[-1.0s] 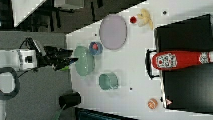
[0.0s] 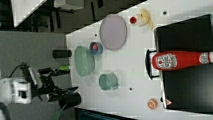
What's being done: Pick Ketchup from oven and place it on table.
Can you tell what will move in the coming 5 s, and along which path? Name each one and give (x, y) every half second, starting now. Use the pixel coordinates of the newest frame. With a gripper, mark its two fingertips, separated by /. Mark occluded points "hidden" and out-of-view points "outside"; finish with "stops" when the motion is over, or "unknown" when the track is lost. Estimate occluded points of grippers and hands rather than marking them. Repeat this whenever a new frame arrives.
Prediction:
red plush ketchup bottle: (182, 60) (182, 60) (182, 65) (182, 75) (171, 64) (162, 54) (162, 56) stops
robot gripper: (70, 71)/(78, 87) (120, 63)/(126, 84) (153, 56)/(159, 80) (161, 53)/(166, 71) (147, 46)/(151, 63) (126, 42)/(129, 56) (76, 45)/(81, 54) (95, 58)/(99, 66) (120, 64)/(124, 71) (114, 60)/(121, 69) (103, 56)/(111, 68)

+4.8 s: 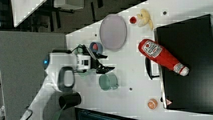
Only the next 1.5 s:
robot gripper: (108, 57)/(115, 68) (97, 56)/(104, 68) (85, 54)/(92, 67) (76, 53)/(82, 67)

